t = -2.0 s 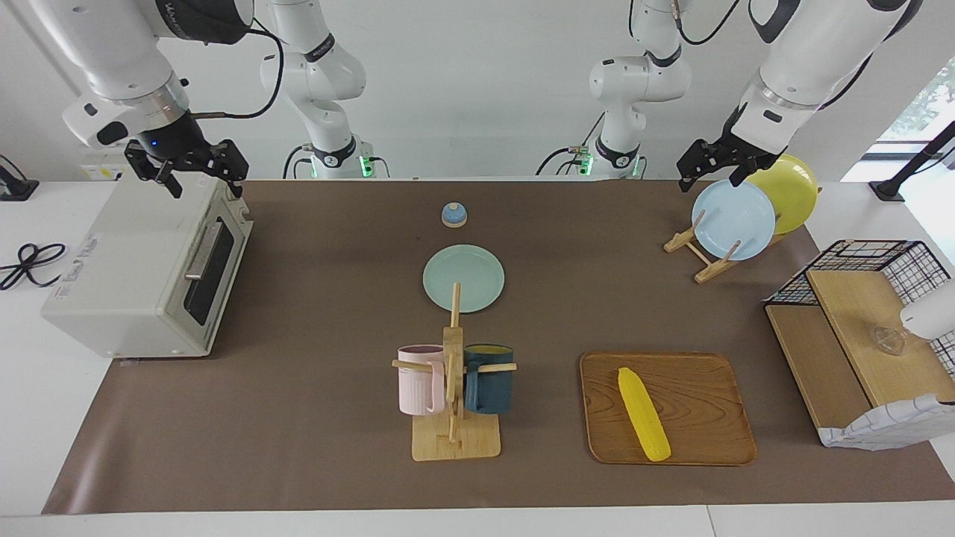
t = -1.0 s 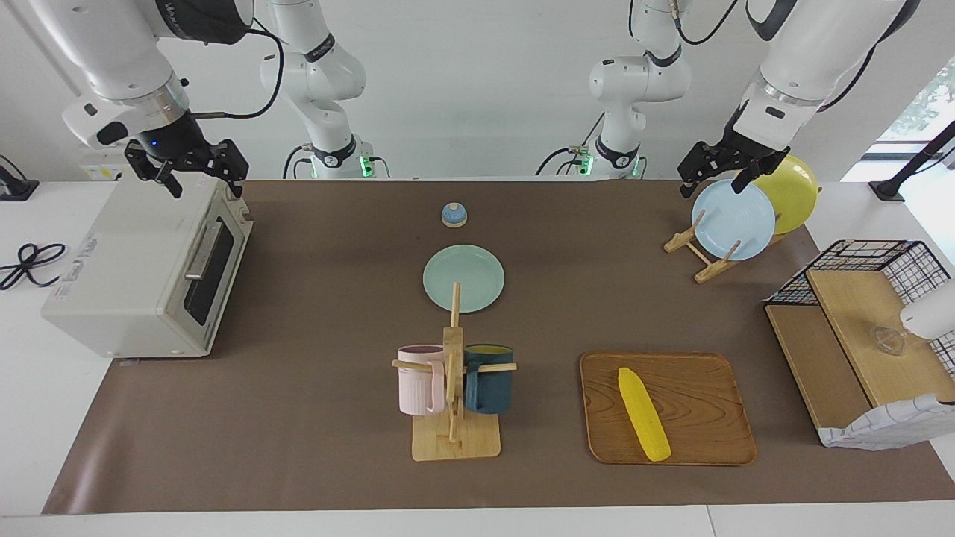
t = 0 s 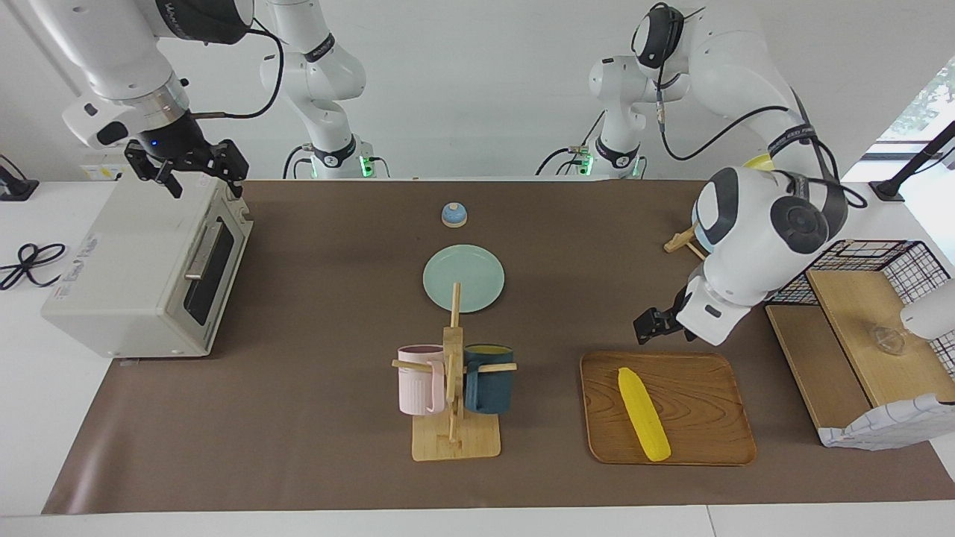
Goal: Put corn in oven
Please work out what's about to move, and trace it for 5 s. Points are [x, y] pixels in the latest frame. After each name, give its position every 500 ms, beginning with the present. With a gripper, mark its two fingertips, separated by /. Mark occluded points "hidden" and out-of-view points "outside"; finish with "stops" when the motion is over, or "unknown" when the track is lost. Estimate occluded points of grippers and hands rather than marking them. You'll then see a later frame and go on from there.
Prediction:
yellow corn cob: [643, 413] [643, 413] [643, 413] [643, 413] [643, 413] [644, 413] [645, 411] [644, 388] [574, 280] [509, 249] [482, 250]
robot's left gripper: [645, 341]/[689, 337] [629, 381]/[672, 377] [641, 392]/[684, 387] [625, 406]/[668, 402] [628, 416]/[672, 412] [629, 422]/[672, 418] [639, 424]/[663, 422] [649, 388]/[673, 383] [571, 285]/[594, 283] [476, 252]/[498, 252] [466, 259]/[488, 262]
robot's right gripper: [179, 193]/[235, 193] [179, 193]/[235, 193] [179, 193]/[235, 193] [179, 193]/[235, 193] [176, 193]/[232, 193] [187, 199]/[228, 199] [214, 209]/[214, 209] [223, 226]/[224, 226] [217, 234]/[218, 234] [207, 245]/[207, 245] [201, 248]/[202, 248]

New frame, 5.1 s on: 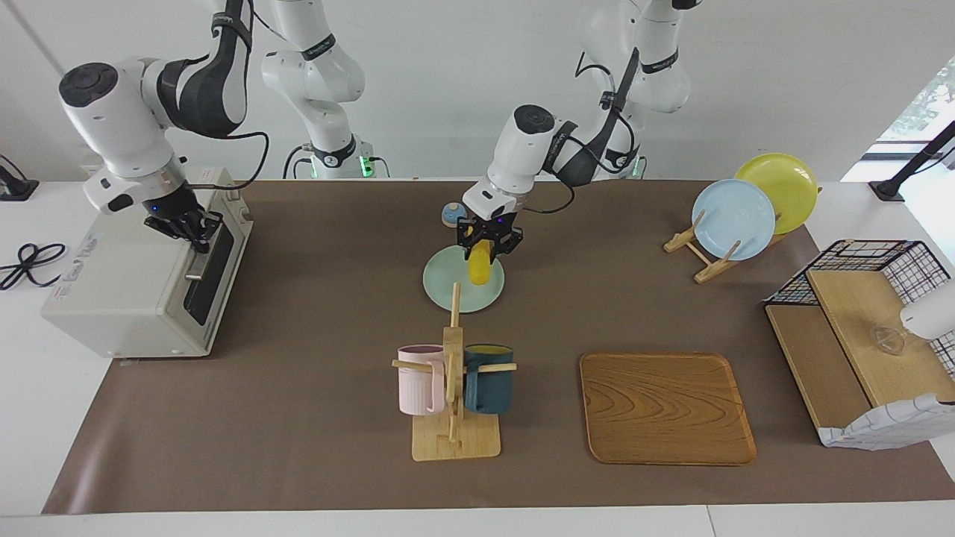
yellow corn cob: [479, 252] [470, 270] [465, 275] stops
oven door with glass window: [210, 273] [214, 273] [231, 279] [242, 284] [256, 291] stops
robot's left gripper: [464, 264]/[485, 267] [456, 277]/[477, 280] [449, 275]/[482, 281] [480, 262]/[519, 265] [585, 259]/[625, 253] [627, 242]/[669, 233] [641, 210]/[685, 202] [657, 212]/[702, 209] [668, 197]/[716, 195] stops
robot's right gripper: [201, 248]/[202, 248] [221, 252]/[222, 252] [261, 266]/[261, 266] [291, 295]/[291, 295] [304, 311]/[304, 311] [335, 313]/[338, 312] [345, 306]/[379, 300] [402, 275]/[446, 270] [485, 286]/[525, 283] [497, 287]/[529, 284] [493, 281]/[515, 278]

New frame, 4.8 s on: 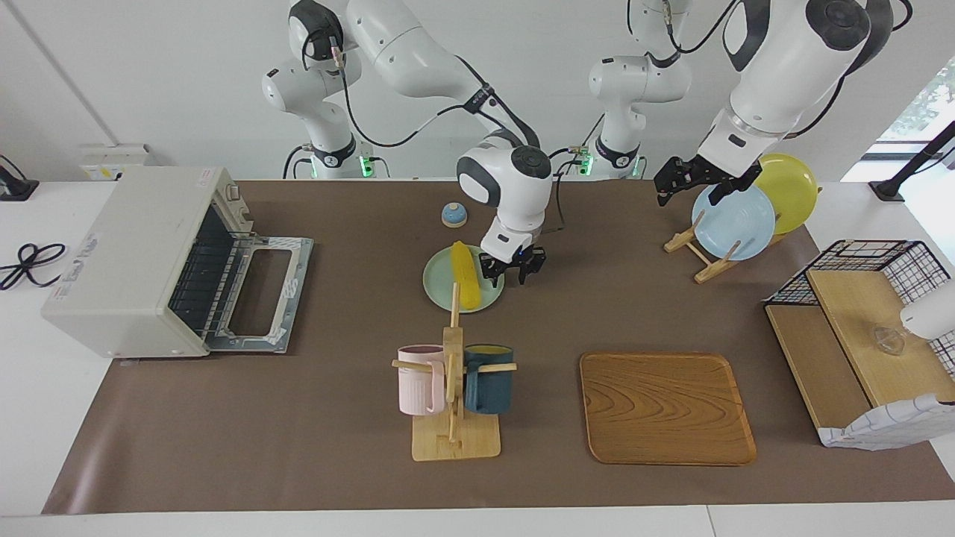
yellow corn cob: [464, 276] [464, 276] [457, 276] [413, 285] [341, 291] [261, 283] [232, 271] [214, 277] [207, 279] stops
light green plate: [463, 277] [462, 278] [458, 279] [419, 287] [343, 291] [265, 284] [238, 273] [219, 279] [211, 280] stops
robot's right gripper: [494, 284]/[516, 282] [494, 279]/[506, 277] [495, 275]/[495, 275] [465, 283]/[466, 283] [391, 297]/[392, 297] [305, 282]/[306, 283] [280, 273]/[281, 273] [265, 277]/[266, 277] [258, 277]/[259, 277] [241, 277]/[245, 277] [233, 277]/[259, 278]

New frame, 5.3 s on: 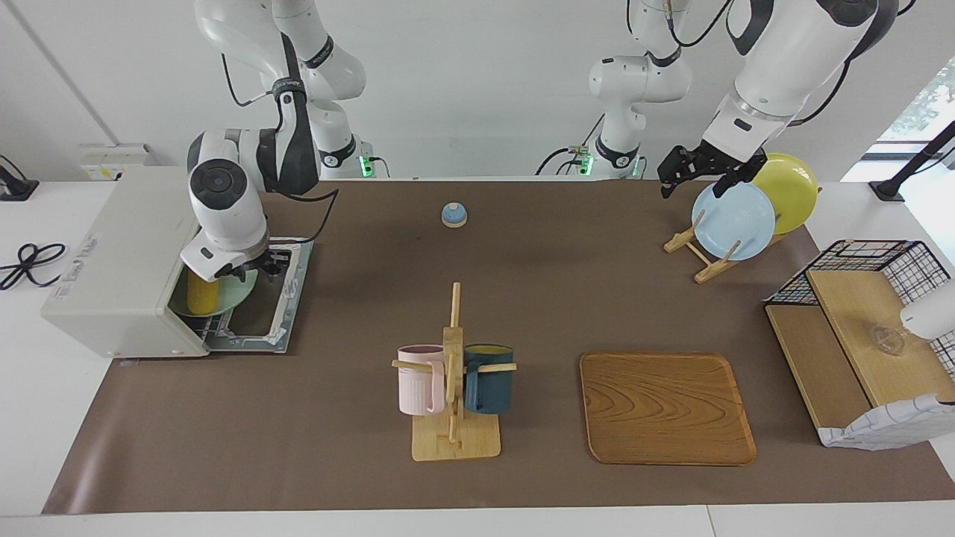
oven door with glass window: [261, 294] [261, 294] [261, 294] [261, 294] [261, 294] [260, 293] [247, 286] [211, 273] stops
robot's right gripper: [243, 278]/[269, 278] [307, 292]/[308, 292] [320, 305]/[321, 305] [315, 303]/[315, 303] [301, 303]/[301, 303] [299, 301]/[300, 301] [281, 284]/[281, 284] [202, 255]/[202, 255] [203, 254]/[205, 254] [202, 236]/[215, 236] [206, 213]/[250, 210]

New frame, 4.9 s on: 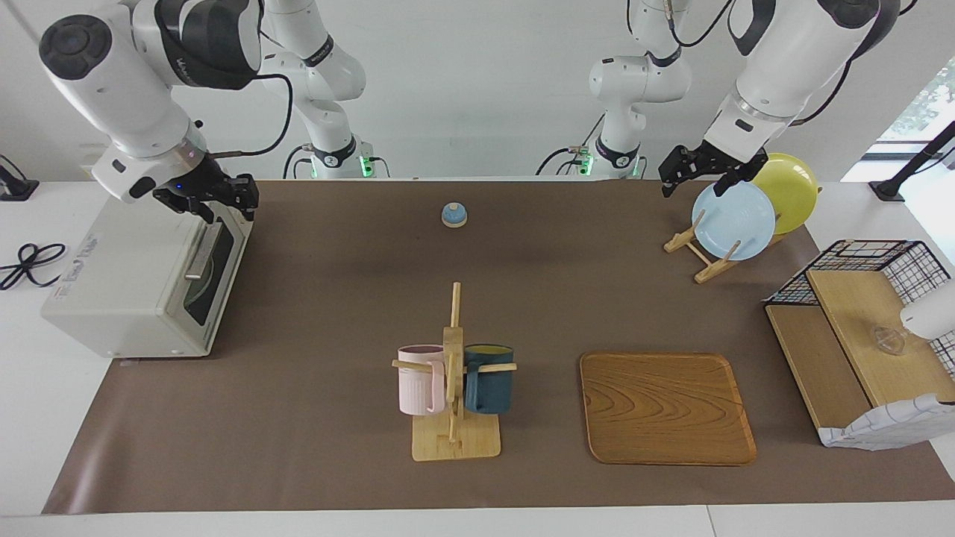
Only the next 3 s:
robot's right gripper: [210, 217]/[248, 215] [212, 206]/[267, 204] [208, 199]/[263, 198] [209, 201]/[265, 200] [215, 199]/[271, 199] [213, 194]/[269, 194] [206, 189]/[261, 190]

